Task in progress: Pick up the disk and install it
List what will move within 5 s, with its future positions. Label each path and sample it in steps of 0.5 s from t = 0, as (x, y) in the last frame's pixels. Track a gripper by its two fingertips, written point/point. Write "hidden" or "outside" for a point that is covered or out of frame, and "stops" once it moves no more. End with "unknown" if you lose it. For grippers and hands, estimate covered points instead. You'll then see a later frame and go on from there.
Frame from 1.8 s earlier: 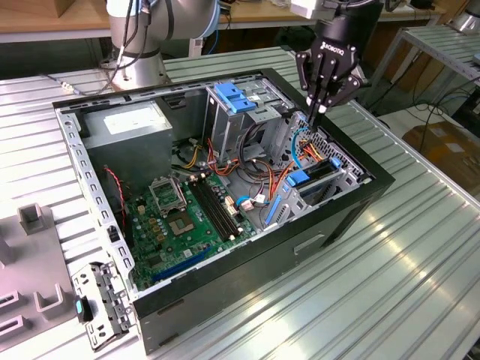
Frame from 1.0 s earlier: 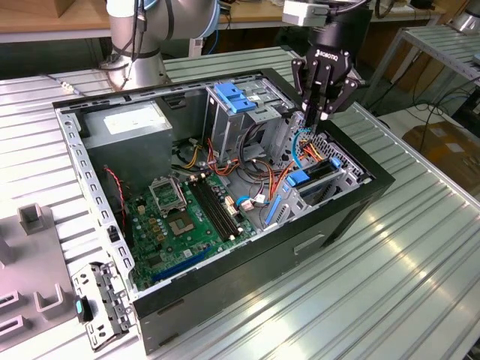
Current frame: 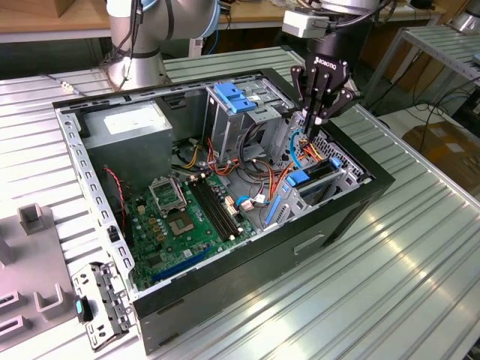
gripper: (311, 133)/(313, 135) (313, 137)/(315, 139) (309, 142)/(312, 143) (309, 143)/(312, 145) (312, 147)/(315, 149) (315, 151)/(317, 153) (316, 155)/(319, 157) (317, 157)/(319, 159) (317, 159)/(319, 161) (315, 159)/(318, 161) (314, 160)/(316, 163)

